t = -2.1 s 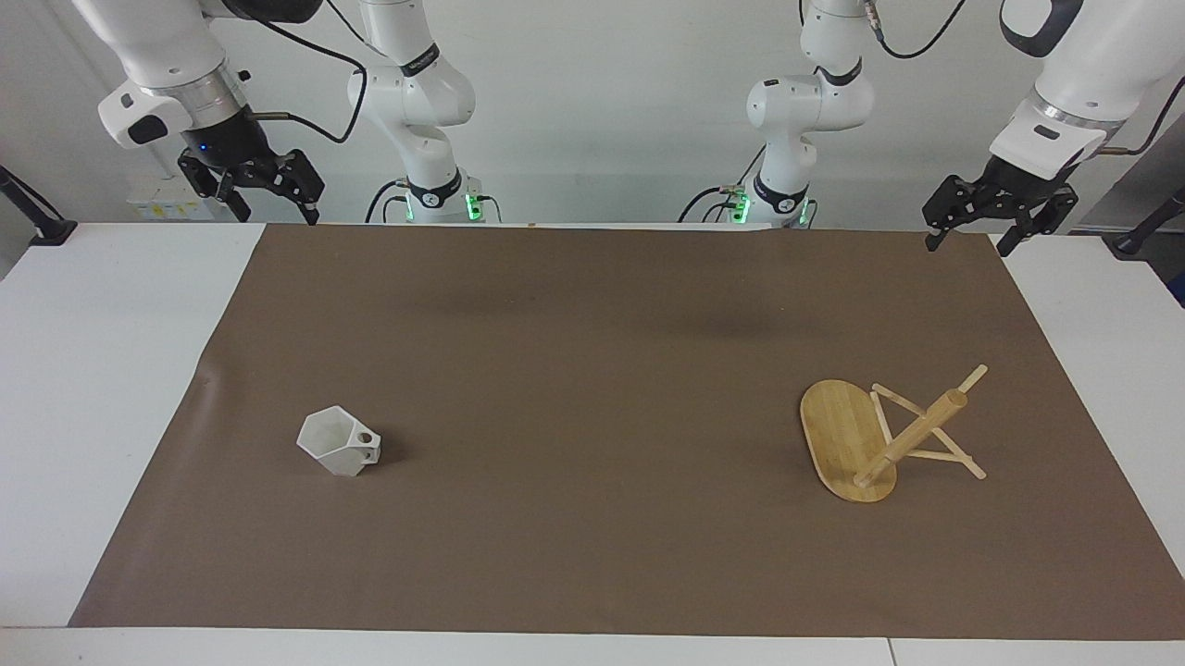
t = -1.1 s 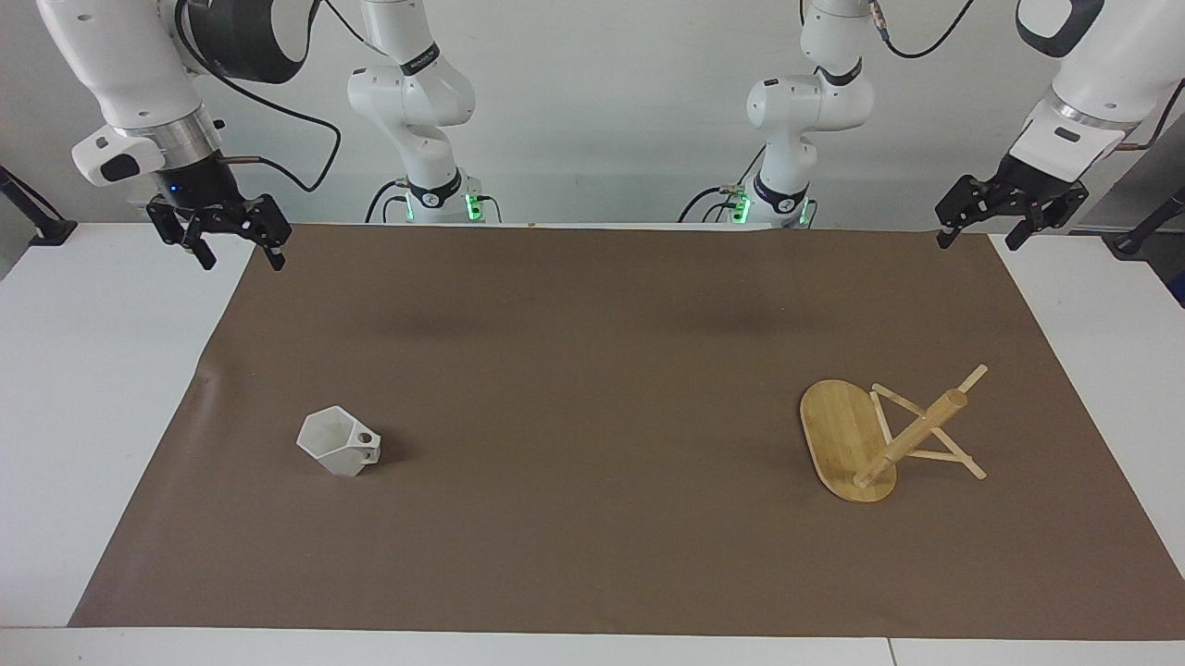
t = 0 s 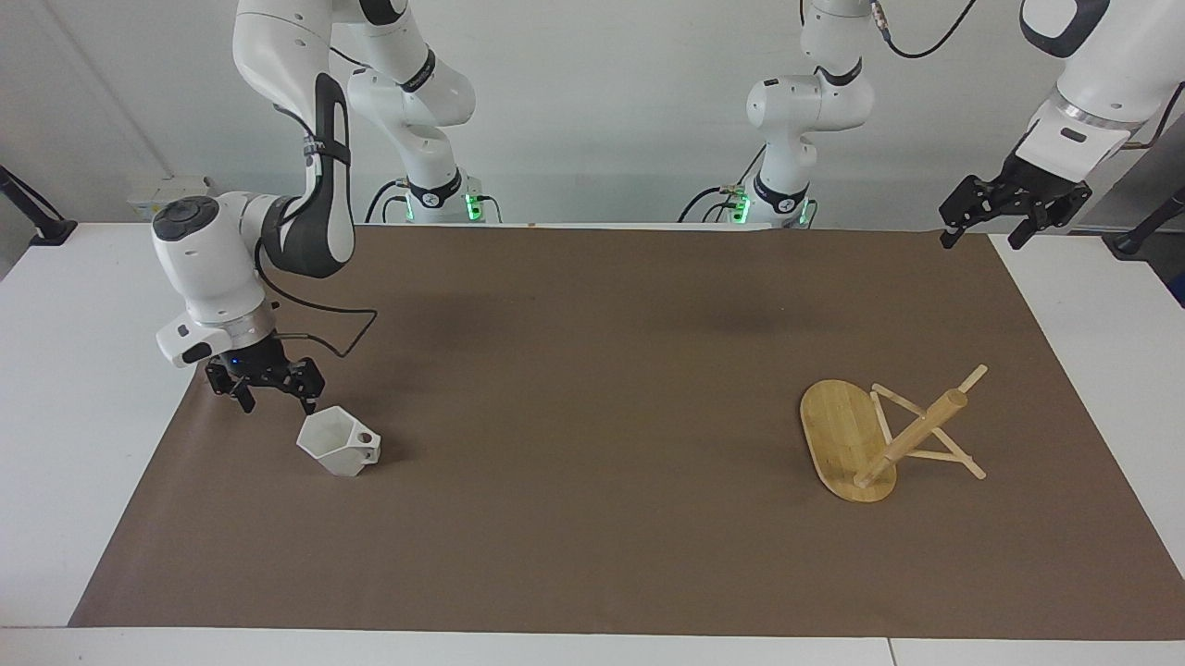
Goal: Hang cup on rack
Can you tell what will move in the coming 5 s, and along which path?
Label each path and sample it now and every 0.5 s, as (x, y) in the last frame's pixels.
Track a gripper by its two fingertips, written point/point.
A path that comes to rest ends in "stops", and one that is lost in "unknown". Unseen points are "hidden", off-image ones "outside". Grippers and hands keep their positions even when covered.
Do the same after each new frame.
white hexagonal cup: (339, 440) (337, 444) (343, 444) (346, 448) (346, 448) (346, 448) (346, 448) (345, 448) (338, 450) (348, 440) (420, 392)
robot's right gripper: (253, 409)/(309, 412) (263, 425)/(318, 428) (260, 419)/(316, 422) (246, 411)/(305, 414) (247, 420)/(306, 423) (259, 434)/(316, 436) (267, 440)/(323, 443) (275, 449)/(322, 450) (296, 453)/(304, 453) (302, 449)/(305, 449) (381, 403)/(384, 402)

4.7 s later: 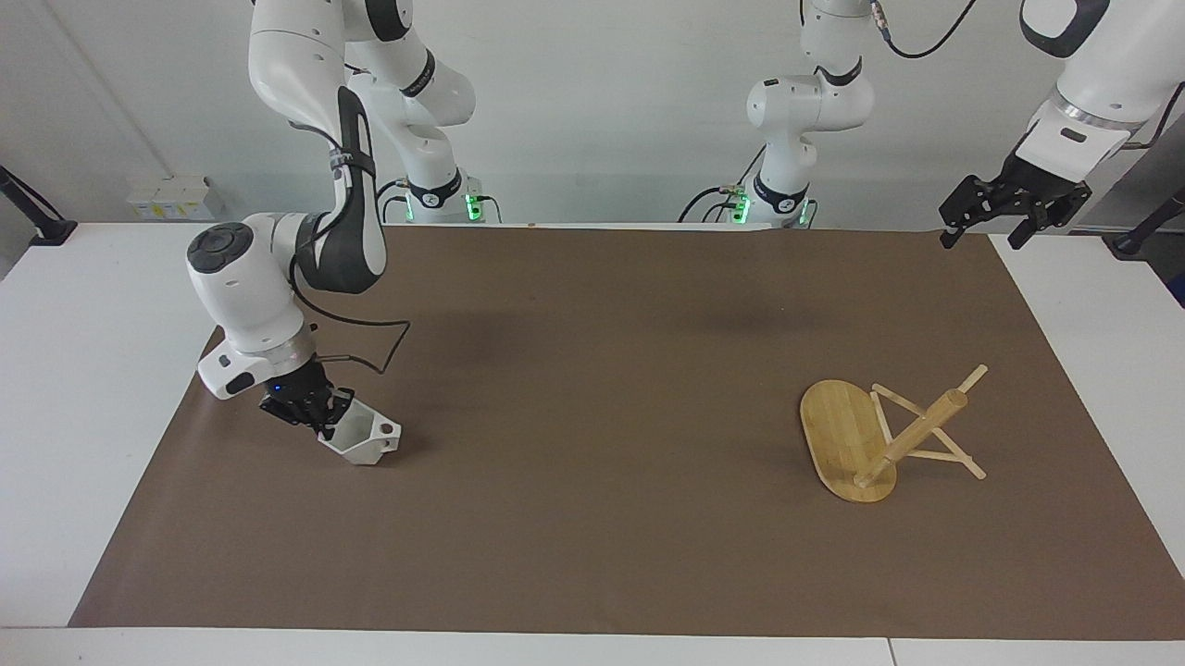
white hexagonal cup: (359, 431) (469, 363) (583, 330) (655, 285) (705, 252) (711, 244) (711, 244) (718, 239) (725, 234) stops
robot's left gripper: (948, 246)/(1012, 246) (948, 245)/(1013, 246) (949, 245)/(1013, 246) (934, 249)/(1001, 257) (878, 259)/(945, 290) (850, 262)/(912, 301) (808, 258)/(858, 305) (773, 260)/(813, 310) (760, 253)/(793, 304) (755, 245)/(784, 295) (743, 240)/(770, 289)
robot's right gripper: (327, 436)/(329, 436) (427, 372)/(430, 371) (537, 344)/(539, 342) (632, 299)/(635, 297) (672, 267)/(674, 266) (675, 265)/(677, 263) (675, 264)/(677, 263) (677, 262)/(680, 260) (688, 253)/(691, 252) stops

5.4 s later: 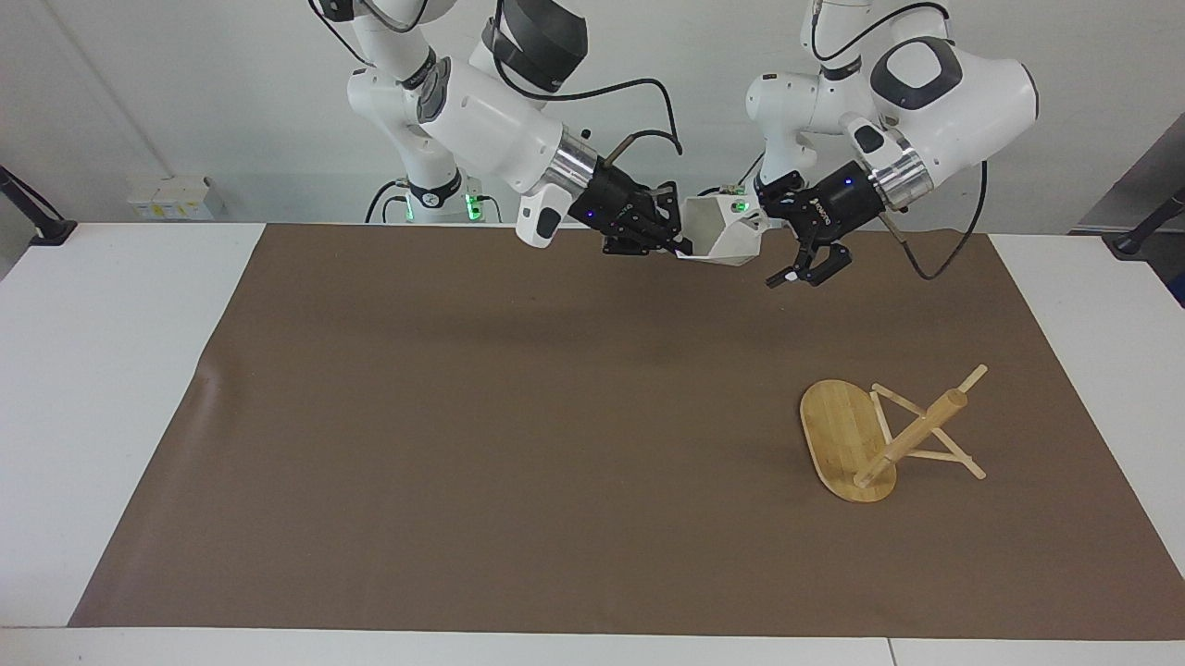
robot's left gripper: (740, 234)/(767, 284) (745, 234)/(774, 284) (768, 239)/(801, 288) (756, 233)/(786, 284) (730, 222)/(756, 273) (724, 218)/(751, 270) (717, 228)/(738, 268) (716, 230)/(737, 268) (718, 231)/(739, 269) (720, 232)/(742, 270) (727, 237)/(751, 274)
robot's right gripper: (687, 253)/(689, 251) (687, 252)/(690, 251) (687, 253)/(689, 252) (687, 253)/(689, 252) (687, 253)/(689, 252) (687, 253)/(689, 252) (686, 254)/(688, 253) (686, 254)/(688, 253) (657, 274)/(690, 253) (635, 277)/(687, 245) (523, 261)/(575, 237)

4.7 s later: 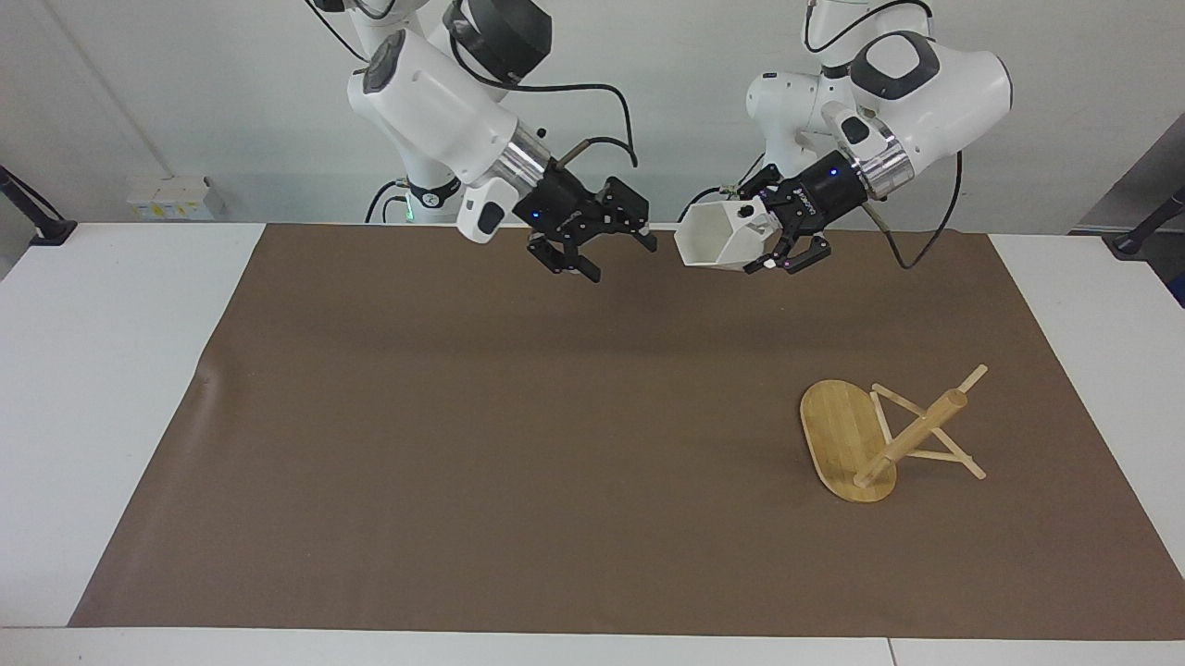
white hexagonal cup: (726, 233) (747, 247) (773, 292) (786, 333) (804, 368) (830, 390) (844, 406) (859, 414) (873, 418) (885, 422) (882, 423)
robot's left gripper: (722, 233)/(744, 271) (740, 246)/(767, 283) (762, 275)/(797, 308) (764, 308)/(803, 332) (771, 352)/(811, 372) (804, 370)/(848, 389) (810, 385)/(853, 401) (821, 392)/(864, 404) (826, 397)/(865, 405) (838, 401)/(873, 404) (833, 398)/(876, 401)
robot's right gripper: (598, 276)/(650, 247) (449, 270)/(504, 254) (320, 282)/(381, 284) (248, 274)/(307, 283) (261, 245)/(322, 251) (280, 246)/(340, 253) (288, 242)/(349, 248) (260, 252)/(326, 257) stops

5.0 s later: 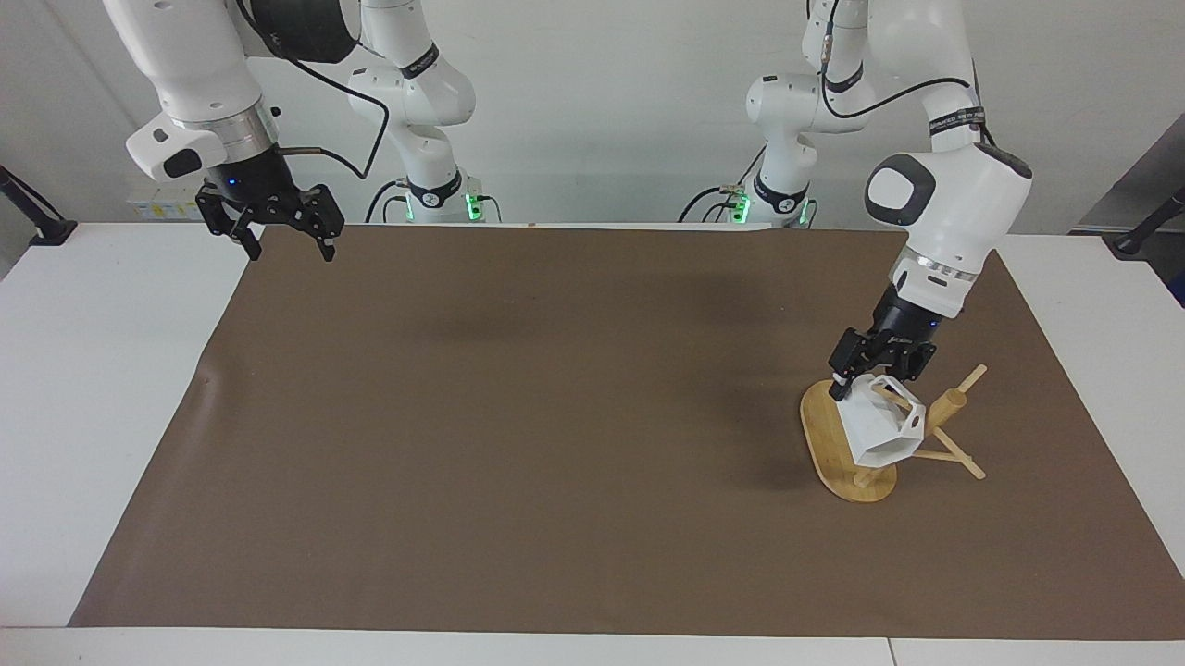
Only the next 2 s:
robot's left gripper: (835, 399)/(874, 402) (833, 377)/(883, 383) (866, 307)/(925, 312) (884, 259)/(948, 262) (886, 257)/(950, 260)

